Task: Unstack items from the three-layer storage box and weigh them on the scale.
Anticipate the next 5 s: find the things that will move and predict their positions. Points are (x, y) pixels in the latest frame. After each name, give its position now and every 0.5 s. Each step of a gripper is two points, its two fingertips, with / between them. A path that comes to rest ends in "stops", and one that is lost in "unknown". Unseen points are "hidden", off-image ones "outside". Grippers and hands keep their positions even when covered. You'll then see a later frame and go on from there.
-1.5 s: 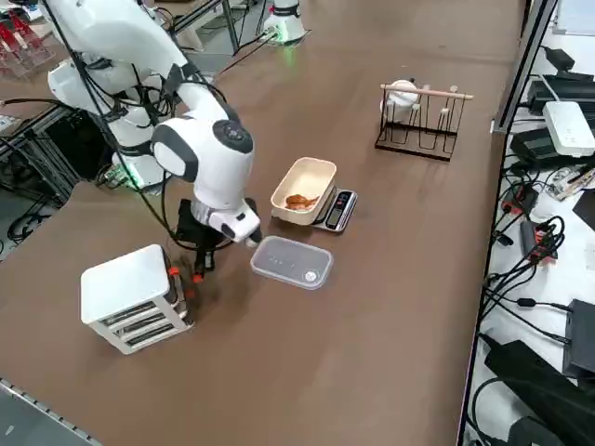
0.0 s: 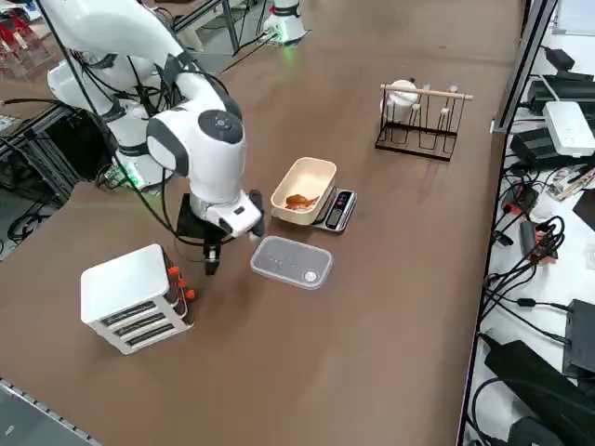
gripper: (209, 271)/(209, 265) (213, 292)/(212, 278) (199, 306)/(198, 293) (195, 305)/(195, 292) (192, 303)/(192, 290) (192, 303)/(191, 290) (191, 304)/(191, 291) (191, 305)/(190, 292) stops

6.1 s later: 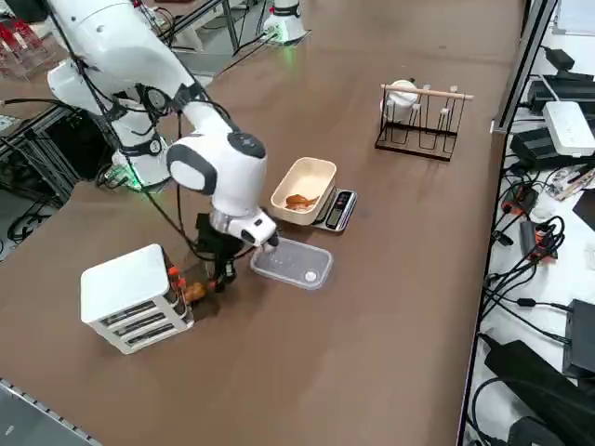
dark translucent bottom drawer with red knob: (188, 296) (202, 291) (209, 289) stops
orange-brown toy chicken piece: (192, 294) (205, 289) (212, 287) (212, 287) (212, 287) (212, 287) (211, 287) (210, 287) (222, 265) (248, 222) (274, 178)
gripper: (218, 289)/(217, 286) (238, 283)/(237, 280) (242, 284)/(240, 275) (235, 284)/(230, 259) (202, 293)/(200, 269) (204, 298)/(202, 274) (215, 299)/(212, 276) (218, 299)/(215, 281) (216, 291)/(214, 277) (241, 237)/(241, 223) (274, 191)/(278, 177)

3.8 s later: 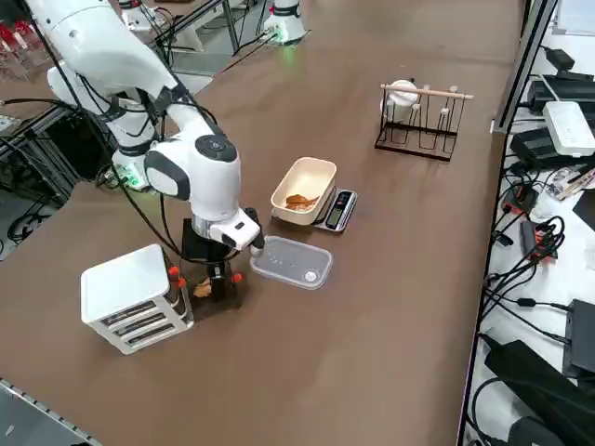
dark translucent bottom drawer with red knob: (209, 289) (209, 289) (209, 289) (209, 289) (209, 289) (209, 289) (209, 289) (208, 289) (203, 292) (184, 298) (172, 303)
orange-brown toy chicken piece: (209, 287) (235, 244) (261, 200) (286, 182) (310, 190) (311, 178) stops
gripper: (215, 296)/(213, 283) (225, 270)/(224, 256) (256, 210)/(258, 195) (294, 183)/(300, 170) (296, 190)/(310, 163) (283, 206)/(285, 196) (246, 246)/(246, 245) (245, 267)/(245, 266) (233, 275)/(233, 275) (214, 284)/(214, 283) (195, 288)/(195, 288)

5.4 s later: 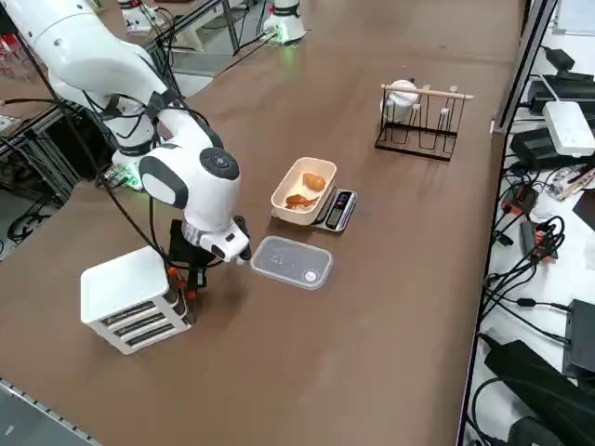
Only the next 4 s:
gripper: (192, 288)/(192, 288) (191, 289)/(191, 288) (223, 265)/(223, 264) (293, 210)/(300, 196) (297, 193)/(320, 165) (281, 184)/(308, 157) (287, 150)/(313, 125) (294, 87)/(315, 66) (279, 54)/(298, 34)

